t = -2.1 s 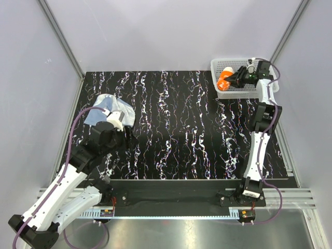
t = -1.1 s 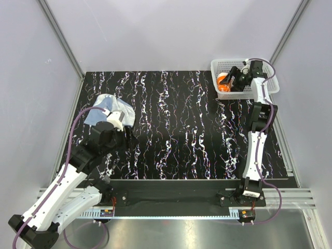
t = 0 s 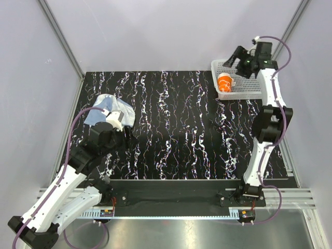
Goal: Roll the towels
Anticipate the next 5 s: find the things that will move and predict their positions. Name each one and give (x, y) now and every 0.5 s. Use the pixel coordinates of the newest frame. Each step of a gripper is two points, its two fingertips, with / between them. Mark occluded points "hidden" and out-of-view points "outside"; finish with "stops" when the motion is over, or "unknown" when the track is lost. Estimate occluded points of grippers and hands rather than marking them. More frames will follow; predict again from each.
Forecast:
blue and white bear towel: (110, 112) (110, 112) (110, 112) (110, 112) (113, 113) (131, 119) (149, 126) (162, 131) (164, 132) stops
robot's left gripper: (128, 140)/(138, 141) (120, 139)/(130, 139) (115, 138)/(126, 138) (115, 138)/(126, 137) (115, 137)/(126, 137) (124, 141)/(134, 141) (143, 150)/(153, 149) (154, 148)/(165, 147) (162, 147)/(162, 147) (134, 126)/(135, 126) (123, 145)/(134, 141)
robot's right gripper: (223, 66)/(235, 73) (140, 114)/(153, 112) (127, 128)/(140, 125) (129, 125)/(138, 123) (134, 124)/(134, 124) (164, 125)/(164, 125) (180, 138)/(180, 138) (183, 141)/(183, 141) (184, 142)/(184, 142) (193, 142)/(193, 142) (195, 150)/(206, 147)

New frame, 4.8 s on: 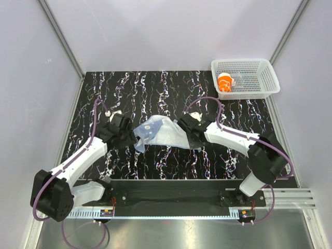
robot's left gripper: (124, 144)/(134, 141) (131, 150)/(141, 148) (138, 155)/(149, 154) (139, 151)/(148, 151) (144, 151)/(145, 151) (144, 147)/(144, 147) (142, 142)/(142, 142) (140, 144)/(140, 144) (139, 143)/(139, 143) (138, 144)/(138, 144) (136, 145)/(136, 145)
robot's right gripper: (195, 147)/(201, 145) (194, 149)/(206, 146) (195, 151)/(207, 148) (195, 151)/(207, 149) (194, 152)/(205, 149) (194, 148)/(205, 148) (198, 150)/(203, 151) (197, 151)/(202, 152) (201, 140)/(210, 144) (202, 146)/(208, 152) (203, 142)/(207, 149)

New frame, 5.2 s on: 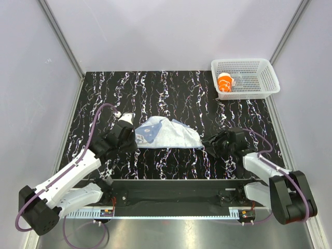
blue and white bear towel: (168, 134) (168, 134) (167, 133) (169, 134) (171, 138) (170, 141) (170, 141) (167, 123) (168, 125) (169, 138) (169, 139)
robot's left gripper: (136, 145)/(136, 145) (136, 145)/(136, 145) (136, 145)/(136, 145) (138, 130)/(138, 130) (134, 141)/(134, 141) (133, 143)/(133, 143) (133, 143)/(133, 143) (135, 119)/(135, 119) (128, 91)/(128, 91) (129, 153)/(129, 153) (129, 152)/(129, 152)
robot's right gripper: (203, 141)/(206, 148) (200, 140)/(203, 147) (201, 144)/(201, 144) (211, 116)/(212, 117) (205, 143)/(219, 151) (204, 149)/(213, 155) (206, 150)/(206, 150) (203, 111)/(203, 111) (211, 84)/(211, 84) (209, 147)/(209, 147) (209, 149)/(209, 149)

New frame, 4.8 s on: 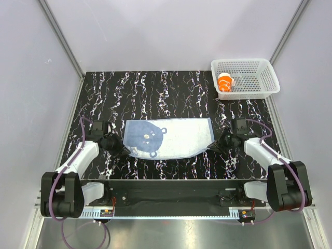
blue and white bear towel: (169, 139) (169, 139) (169, 141) (169, 141) (169, 139) (171, 138) (171, 135) (171, 133) (171, 131) stops
robot's left gripper: (129, 152)/(129, 152) (129, 152)/(129, 152) (130, 162)/(130, 162) (129, 161)/(129, 161) (127, 158)/(127, 158) (126, 154)/(126, 154) (122, 142)/(122, 142) (126, 129)/(126, 129) (128, 122)/(128, 122) (129, 123)/(129, 123) (127, 123)/(133, 118)
robot's right gripper: (209, 147)/(209, 147) (210, 150)/(210, 150) (211, 157)/(211, 157) (211, 156)/(211, 156) (213, 152)/(213, 152) (216, 152)/(216, 152) (215, 140)/(215, 140) (212, 132)/(212, 132) (211, 128)/(211, 128) (211, 127)/(211, 127) (207, 117)/(217, 125)

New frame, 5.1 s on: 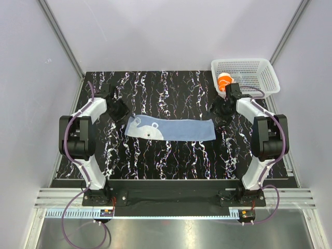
blue and white bear towel: (170, 129) (170, 129) (170, 129) (174, 130) (182, 130) (183, 130) (176, 129) (169, 129) (165, 130) stops
robot's left gripper: (127, 123)/(133, 117) (118, 117)/(126, 111) (109, 132)/(119, 128) (110, 139)/(119, 135) (110, 138)/(119, 135) (111, 138)/(119, 135) (112, 136)/(120, 133) stops
robot's right gripper: (207, 116)/(218, 124) (214, 122)/(224, 130) (213, 134)/(219, 139) (213, 138)/(215, 139) (220, 139)/(220, 139) (231, 133)/(231, 133) (207, 111)/(207, 111) (173, 113)/(173, 113) (158, 117)/(158, 117) (153, 127)/(153, 127) (141, 132)/(154, 129)

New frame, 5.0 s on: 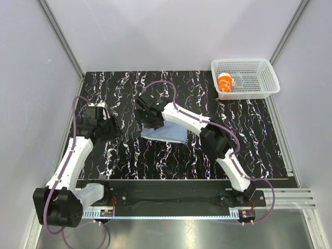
blue and white bear towel: (164, 130) (164, 130) (164, 130) (165, 135) (166, 143) (169, 146) stops
robot's left gripper: (114, 137)/(122, 134) (115, 139)/(125, 136) (135, 135)/(144, 132) (142, 133)/(145, 132) (142, 146)/(143, 146) (133, 142)/(141, 140) (143, 139)/(150, 138) (148, 139)/(151, 139) (144, 135)/(149, 135) (146, 137)/(150, 137) (145, 138)/(150, 138)
robot's right gripper: (141, 132)/(154, 129) (168, 128)/(181, 128) (180, 136)/(191, 138) (184, 141)/(187, 142) (189, 149)/(194, 149) (192, 144)/(200, 145) (182, 143)/(183, 143) (183, 152)/(183, 152) stops

